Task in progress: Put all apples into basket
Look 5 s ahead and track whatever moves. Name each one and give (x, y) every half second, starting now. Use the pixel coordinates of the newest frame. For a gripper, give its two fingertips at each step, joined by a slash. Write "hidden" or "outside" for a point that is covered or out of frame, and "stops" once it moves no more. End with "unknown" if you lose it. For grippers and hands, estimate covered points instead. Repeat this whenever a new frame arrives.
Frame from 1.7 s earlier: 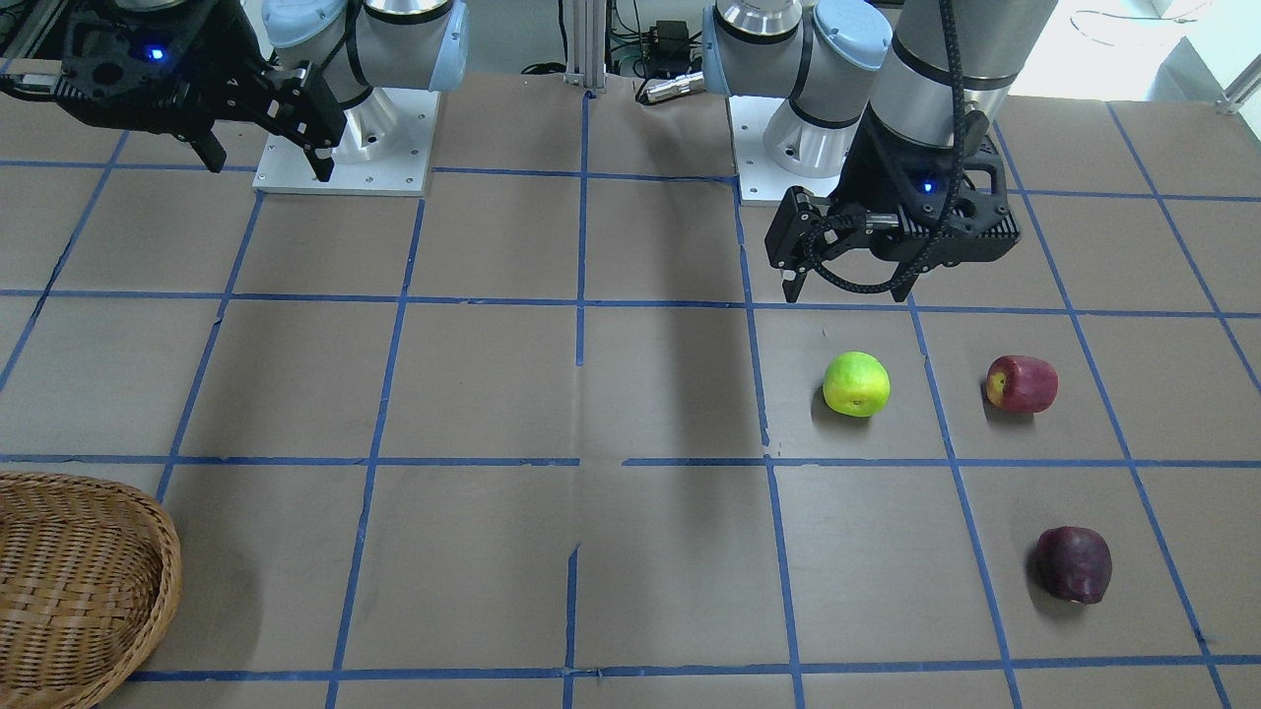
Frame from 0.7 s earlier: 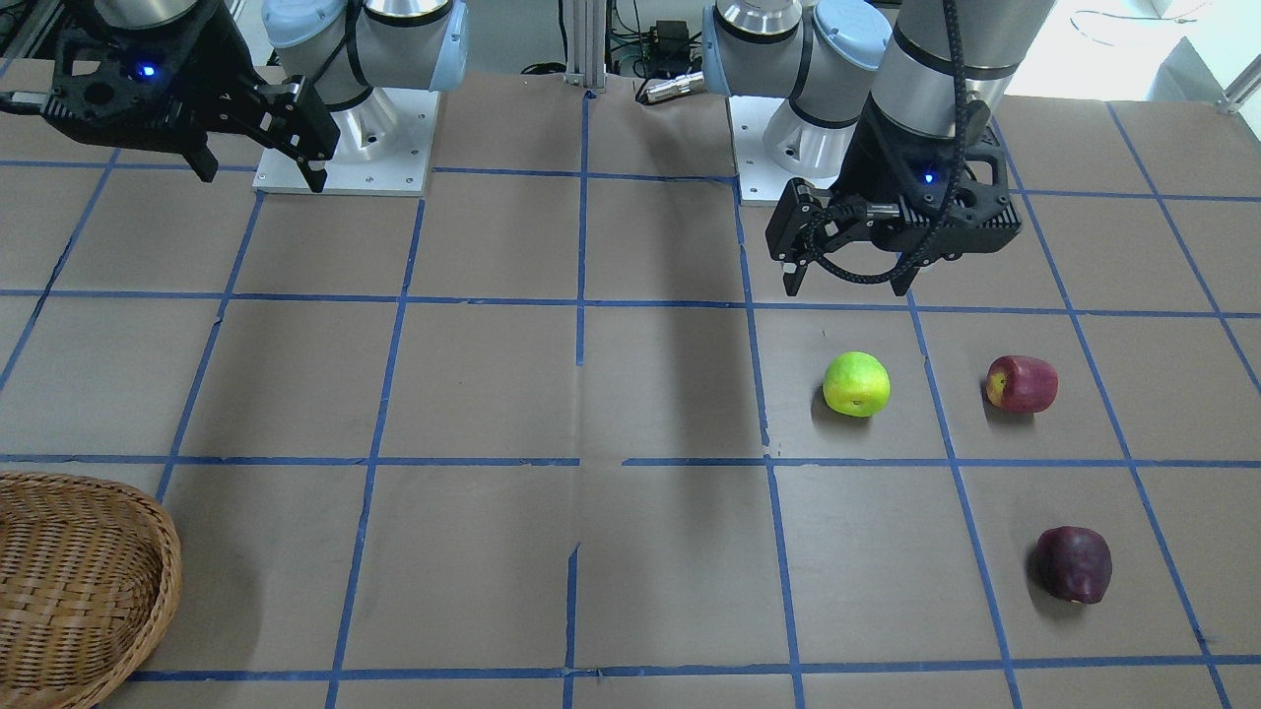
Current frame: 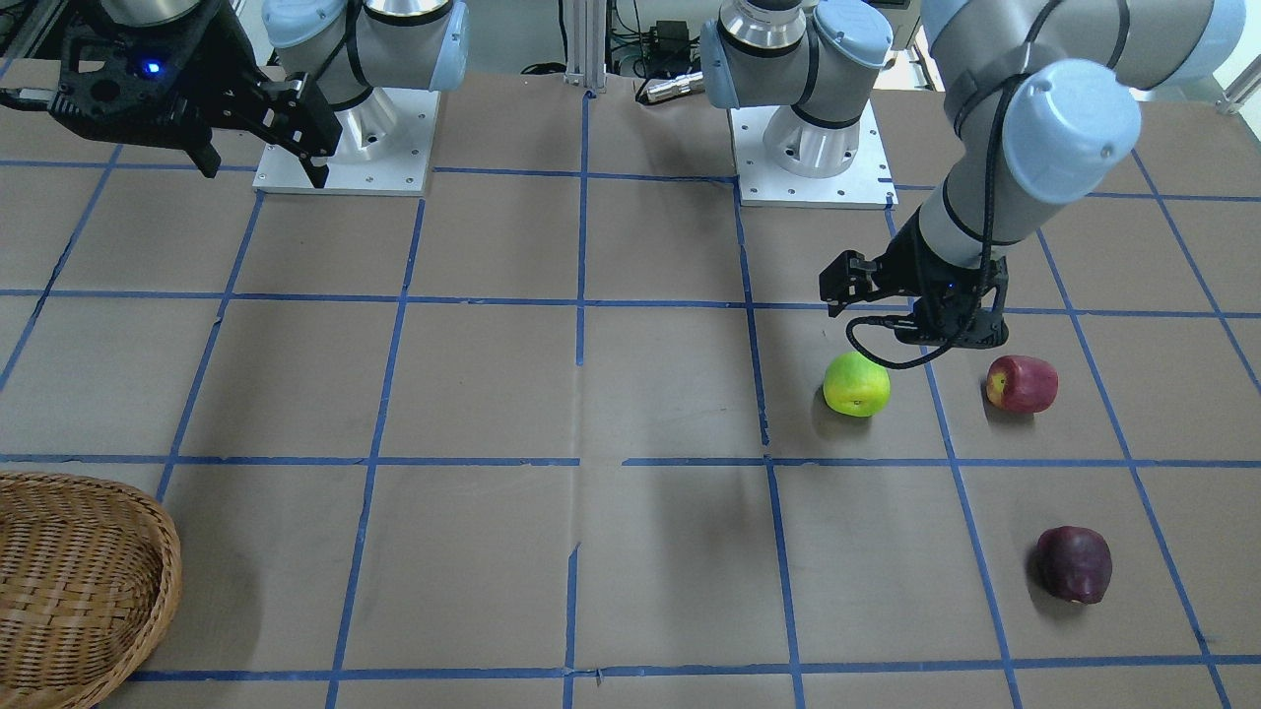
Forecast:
green apple: (855, 384) (854, 387) (853, 389) (795, 407) (719, 428) (648, 441) (581, 448) stops
robot's left gripper: (902, 315)/(827, 308) (881, 346)/(817, 336) (873, 369)/(811, 359) (861, 391)/(805, 383) (764, 413)/(703, 416) (632, 410)/(572, 417) (607, 417)/(541, 423) (706, 419)/(637, 433) (928, 378)/(858, 379) (1044, 387)/(977, 373) (1049, 384)/(988, 366)
robot's right gripper: (319, 177)/(215, 162) (319, 177)/(215, 162) (319, 177)/(215, 162) (318, 177)/(214, 162) (316, 176)/(212, 162) (311, 180)/(207, 165) (318, 201)/(219, 185) (331, 277)/(236, 262) (453, 367)/(365, 368) (568, 409)/(491, 419) (585, 429)/(514, 438)

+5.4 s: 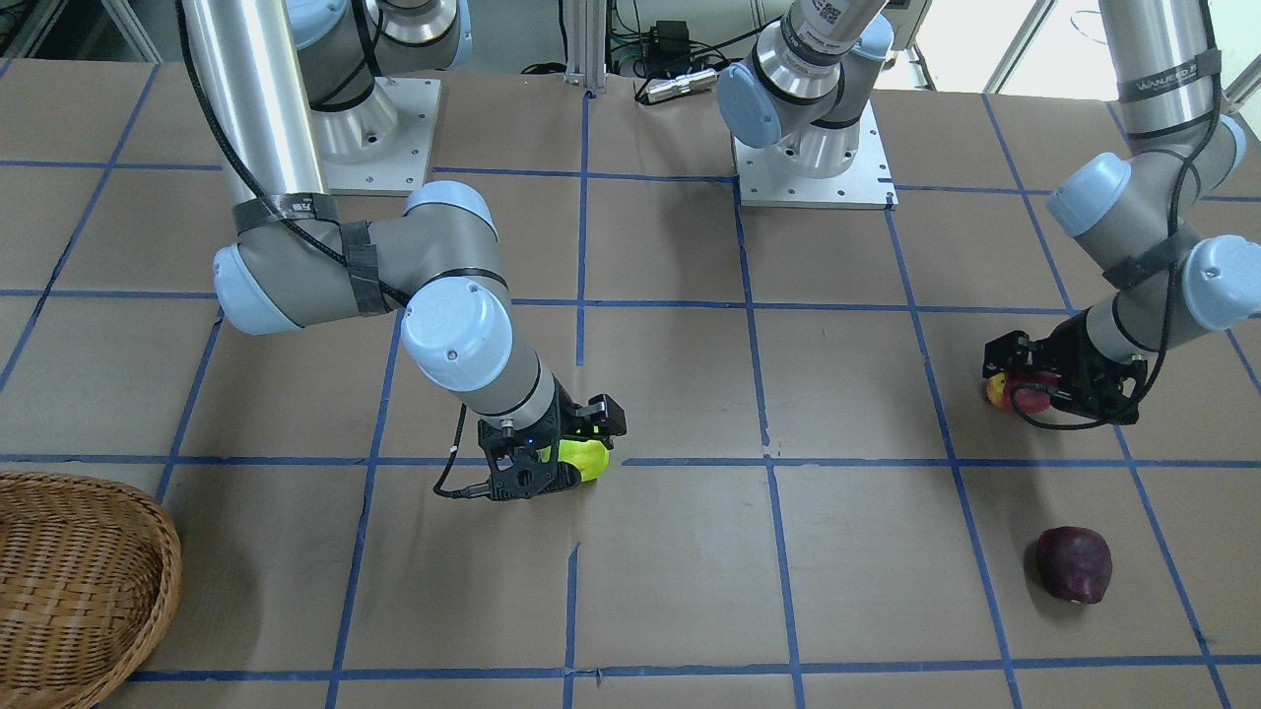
green apple: (579, 453) (586, 454) (593, 455) (414, 468) (180, 486) (12, 498) hidden hidden hidden hidden hidden
red apple: (1021, 384) (1020, 389) (1019, 395) (882, 412) (708, 434) (577, 451) (560, 457) stops
robot's left gripper: (1028, 379)/(970, 362) (1021, 385)/(979, 371) (1014, 398)/(970, 385) (906, 411)/(860, 408) (720, 427)/(670, 428) (594, 427)/(544, 428) (611, 412)/(542, 417) (767, 440)/(700, 453) (993, 500)/(920, 494) (1073, 536)/(1002, 513) (1075, 549)/(1006, 524)
robot's right gripper: (600, 424)/(530, 434) (616, 426)/(550, 437) (617, 429)/(553, 440) (561, 441)/(493, 448) (247, 477)/(159, 470) (26, 501)/outside outside outside (5, 508)/outside (296, 447)/(204, 458) (513, 400)/(432, 406)

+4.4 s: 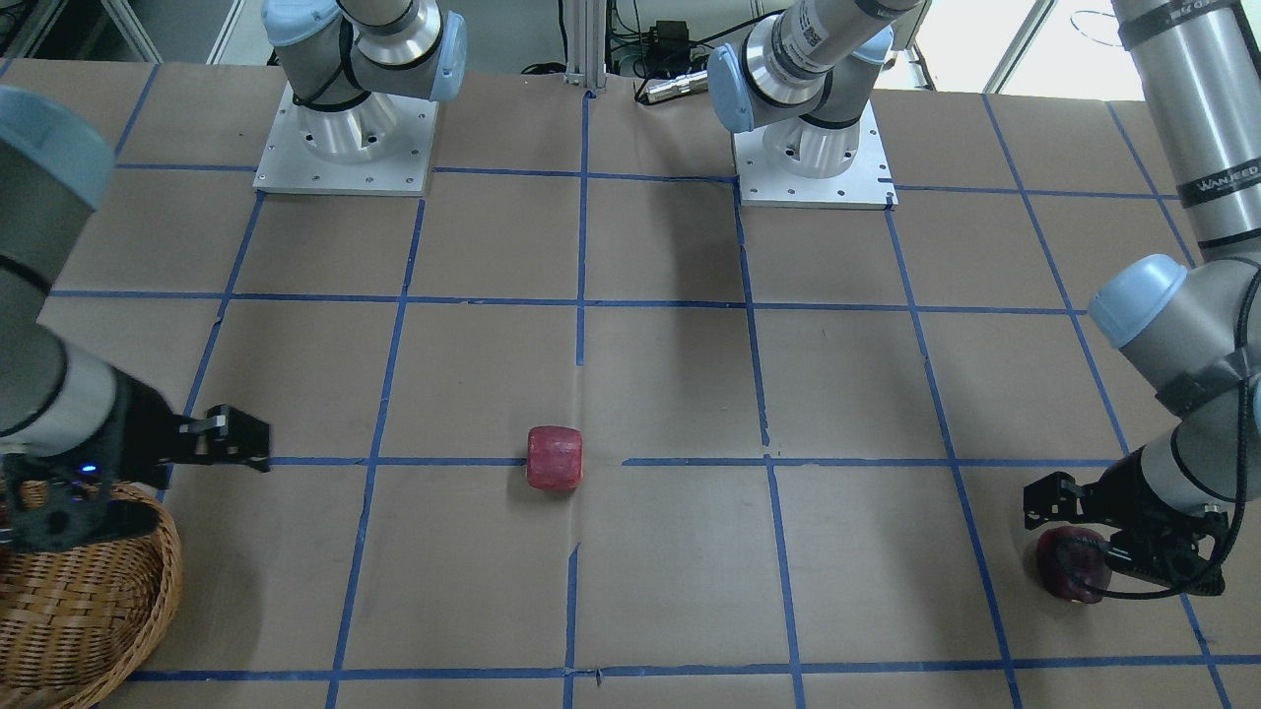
red apple: (554, 459) (554, 459) (554, 459) (554, 460) (552, 466) (534, 481) (342, 510) (151, 540) (0, 566) (12, 577) (26, 587)
dark purple apple: (1072, 563) (1071, 556) (1070, 549) (1058, 531) (996, 478) (861, 439) (755, 441) (648, 443) (567, 442) stops
robot's left gripper: (1072, 534)/(1000, 512) (1077, 548)/(1007, 523) (1065, 550)/(1004, 528) (1053, 511)/(998, 496) (972, 453)/(919, 452) (834, 414)/(778, 417) (653, 421)/(595, 423) (593, 413)/(537, 410) (626, 403)/(554, 402) (720, 310)/(641, 313) (814, 251)/(728, 251)
robot's right gripper: (257, 451)/(163, 463) (503, 403)/(421, 409) (561, 412)/(489, 411) (588, 418)/(520, 409) (585, 442)/(521, 433) (545, 460)/(495, 453) (360, 481)/(300, 471) (100, 499)/(26, 499) (29, 529)/outside (34, 530)/outside (48, 519)/outside

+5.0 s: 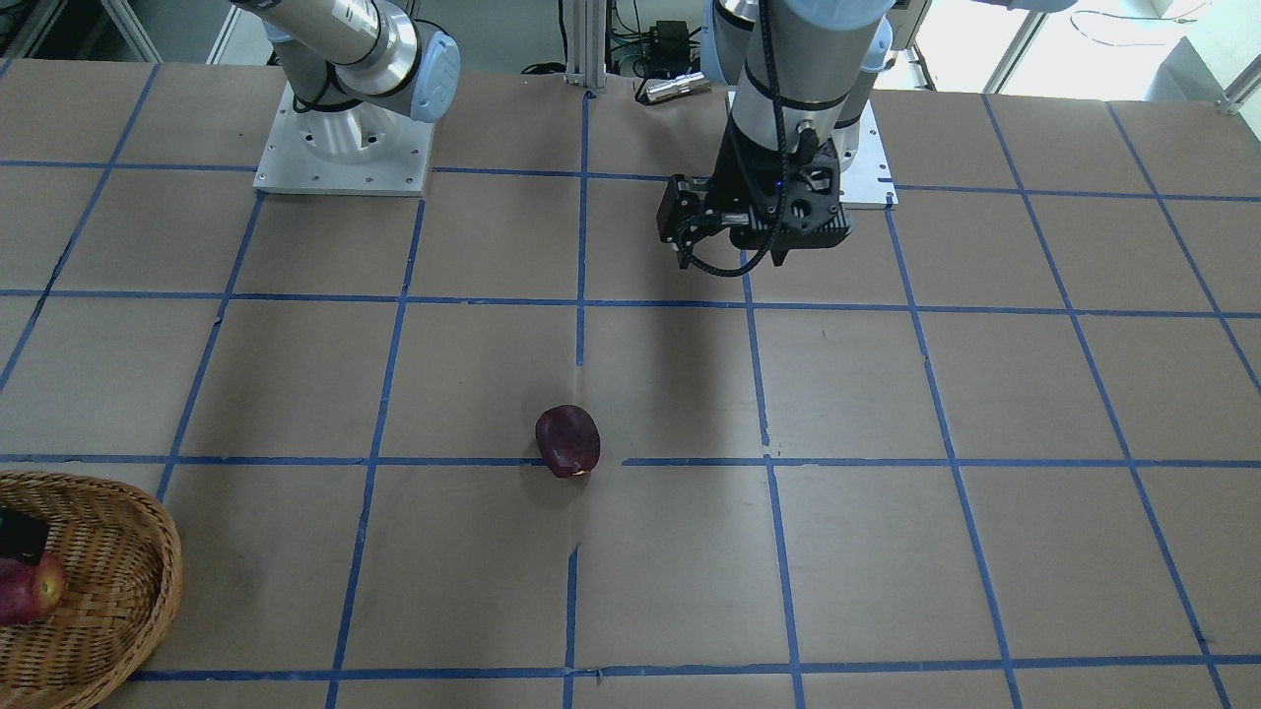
dark purple apple: (567, 441) (567, 441) (567, 441) (568, 443) (565, 446) (528, 451) (490, 457) (404, 475) (221, 518) (60, 561) (65, 595)
robot's left gripper: (814, 251)/(728, 251) (864, 237)/(775, 235) (887, 243)/(794, 240) stops
robot's right gripper: (48, 519)/outside (285, 470)/(192, 483) (517, 424)/(437, 431) (599, 423)/(526, 425) (596, 416)/(527, 415) (596, 421)/(529, 418) (588, 425)/(529, 422) (401, 462)/(330, 445) (142, 500)/(59, 487) (99, 541)/(17, 530) (96, 558)/outside

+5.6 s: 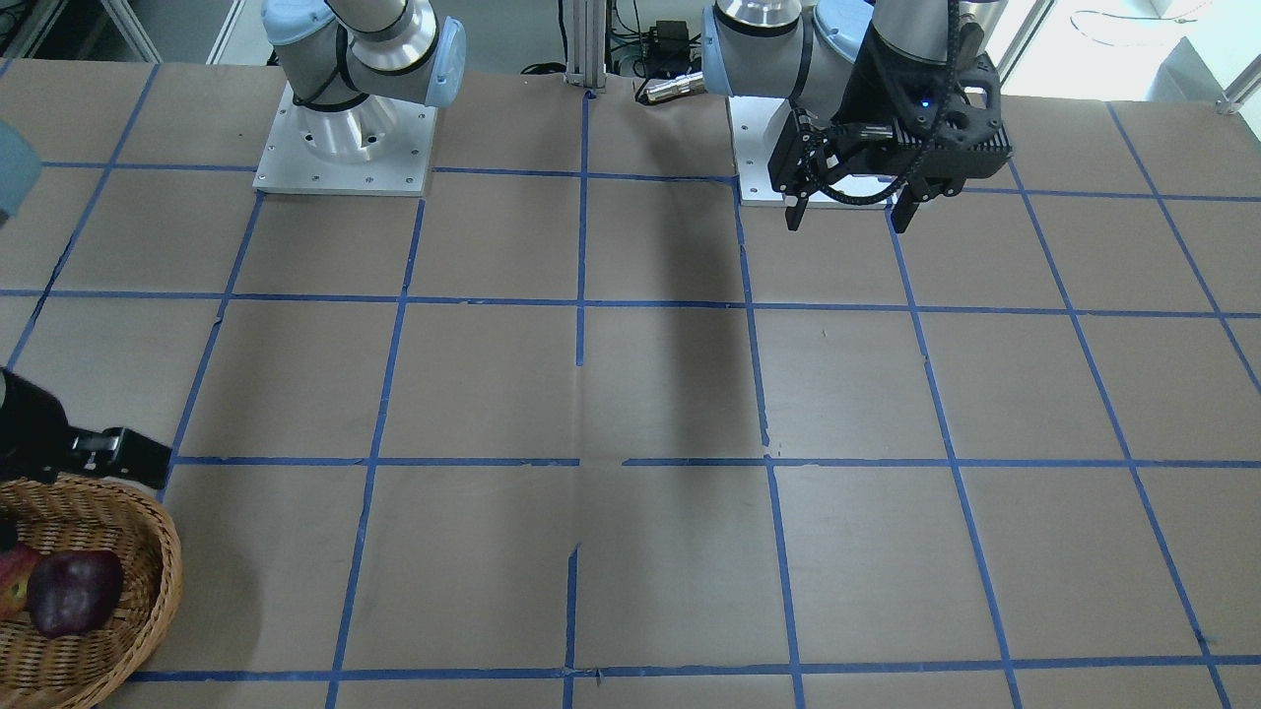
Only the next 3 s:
robot's right gripper: (161, 465)/(60, 457) (270, 323)/(166, 310) (334, 186)/(225, 171) (353, 141)/(249, 126) (356, 142)/(255, 128) (336, 148)/(235, 132) (331, 151)/(230, 134)

